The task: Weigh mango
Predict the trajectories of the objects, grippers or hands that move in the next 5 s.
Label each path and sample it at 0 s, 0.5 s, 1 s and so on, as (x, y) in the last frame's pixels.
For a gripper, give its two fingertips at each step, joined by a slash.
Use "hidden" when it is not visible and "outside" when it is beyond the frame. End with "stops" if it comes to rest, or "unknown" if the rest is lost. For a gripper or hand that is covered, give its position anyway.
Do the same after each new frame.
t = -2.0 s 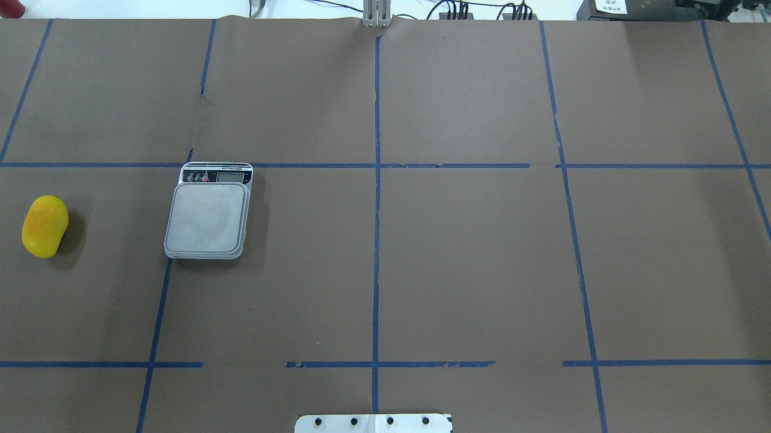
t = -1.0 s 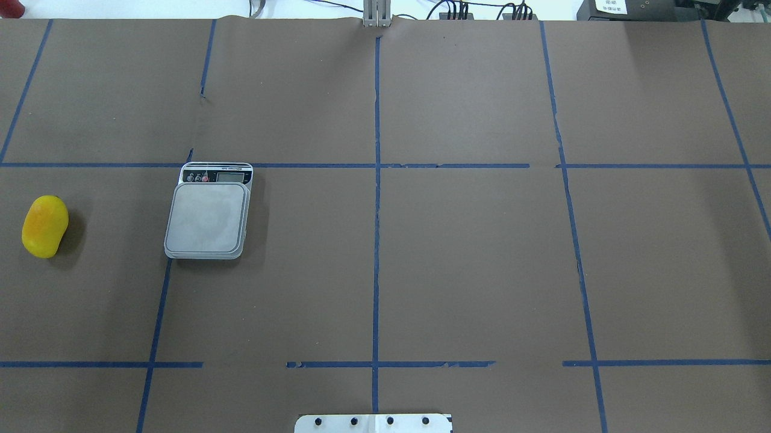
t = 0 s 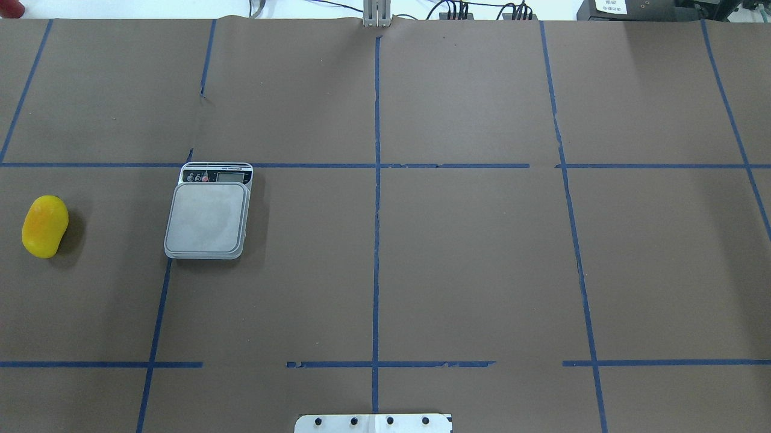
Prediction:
yellow mango: (45, 226) (45, 226) (45, 226) (45, 226) (49, 228) (94, 211) (146, 203) (192, 215) (200, 218) (199, 215) (197, 212)
robot's left gripper: outside outside outside/(39, 205) (20, 216)/(60, 216) (38, 222)/(72, 223) (66, 217)/(92, 217) (152, 200)/(179, 195) (190, 217)/(217, 213) (190, 213)/(217, 210) (183, 210)/(218, 206) (157, 193)/(197, 188)

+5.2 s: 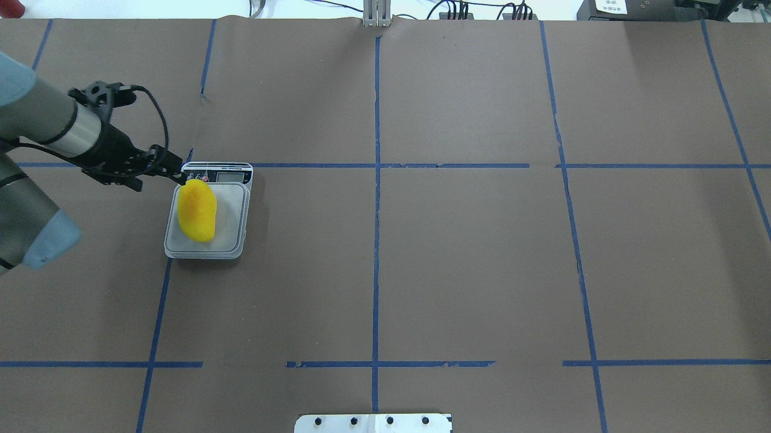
robot's left gripper: (114, 179)/(155, 176) outside/(7, 173) outside outside outside outside outside outside outside stops

